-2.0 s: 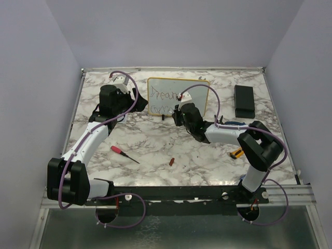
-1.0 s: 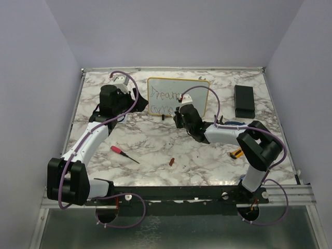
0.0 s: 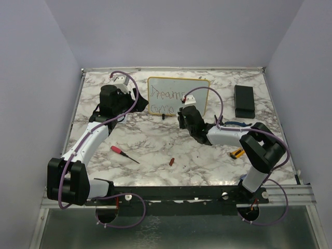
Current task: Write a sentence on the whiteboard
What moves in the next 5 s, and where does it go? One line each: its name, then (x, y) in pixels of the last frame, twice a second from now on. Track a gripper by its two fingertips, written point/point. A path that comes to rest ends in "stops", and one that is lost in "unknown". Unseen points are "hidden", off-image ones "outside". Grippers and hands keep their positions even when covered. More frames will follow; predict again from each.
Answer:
white marker pen: (182, 118) (186, 116) (192, 115) (188, 114) (189, 114) (191, 113) (188, 110) (188, 111) (189, 115) (189, 118) (188, 115)
robot's right gripper: (180, 117)/(180, 117) (182, 114)/(182, 113) (188, 112)/(189, 112) (184, 113)/(184, 112) (186, 112)/(186, 112) (187, 112)/(188, 112) (185, 108)/(186, 108) (185, 109)/(185, 109) (186, 114)/(187, 113) stops

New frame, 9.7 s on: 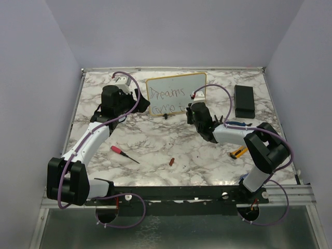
white marker pen: (191, 114) (191, 113) (191, 112) (191, 112) (192, 113) (192, 114) (194, 112) (205, 108) (212, 107) (211, 108) (209, 108)
robot's left gripper: (138, 102)/(150, 102) (138, 102)/(150, 103) (139, 102)/(151, 103) (139, 102)/(151, 103) (139, 102)/(151, 103) (139, 102)/(151, 103) (146, 105)/(158, 106) (160, 119)/(172, 118) (163, 118)/(173, 117) (162, 117)/(167, 116) (162, 117)/(164, 117)
robot's right gripper: (188, 112)/(189, 112) (189, 112)/(190, 112) (189, 109)/(190, 109) (189, 109)/(190, 109) (190, 111)/(190, 111) (190, 113)/(191, 113) (192, 111)/(193, 111) (203, 103)/(204, 103) (209, 104)/(209, 104) (207, 105)/(208, 105) (206, 105)/(207, 105)

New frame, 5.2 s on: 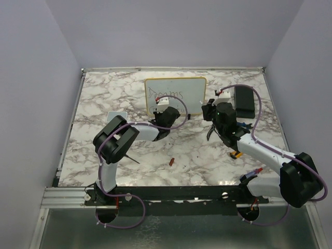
yellow-framed whiteboard: (175, 96) (168, 102) (168, 110) stops
white marker pen: (209, 108) (200, 117) (197, 125) (195, 128) (191, 129) (190, 130) (191, 130) (191, 128) stops
robot's left gripper: (161, 118)/(163, 118) (154, 124)/(156, 124) (154, 132)/(156, 132) stops
robot's right gripper: (204, 106)/(205, 106) (197, 115)/(197, 115) (194, 124)/(194, 123) (190, 128)/(191, 128) (185, 127)/(186, 126) (185, 127)/(185, 126) (185, 127)/(185, 127) (186, 127)/(187, 127) (187, 129)/(188, 129) (192, 125)/(193, 125) (190, 126)/(190, 126)

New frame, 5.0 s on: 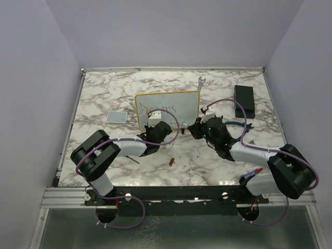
white marker pen: (193, 129) (191, 130) (192, 131) (196, 129) (197, 128) (199, 128) (201, 129) stops
robot's right gripper: (190, 126)/(190, 126) (187, 127)/(188, 127) (188, 128)/(189, 128) (193, 126)/(194, 126) (192, 125)/(193, 125) (196, 126)/(196, 126) (197, 127)/(197, 127) (196, 128)/(197, 128) (196, 129)/(197, 129) (197, 127)/(198, 127) (198, 130)/(199, 130)

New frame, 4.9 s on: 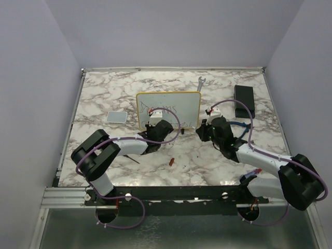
white marker pen: (201, 131) (201, 132) (200, 132) (200, 132) (200, 132) (201, 129) (204, 130) (207, 131) (209, 133) stops
robot's left gripper: (154, 133)/(156, 133) (154, 133)/(156, 133) (154, 133)/(156, 133) (154, 133)/(156, 133) (154, 133)/(156, 133) (155, 133)/(156, 133) (153, 131)/(164, 131) (163, 142)/(177, 147) (165, 161)/(174, 166) (169, 162)/(172, 164) (170, 161)/(170, 161)
robot's right gripper: (198, 129)/(198, 129) (198, 131)/(198, 131) (197, 130)/(197, 130) (196, 131)/(197, 130) (196, 130)/(197, 130) (196, 129)/(197, 129) (201, 126)/(202, 126) (203, 129)/(204, 129) (205, 130)/(205, 130) (205, 132)/(205, 132) (205, 134)/(205, 134)

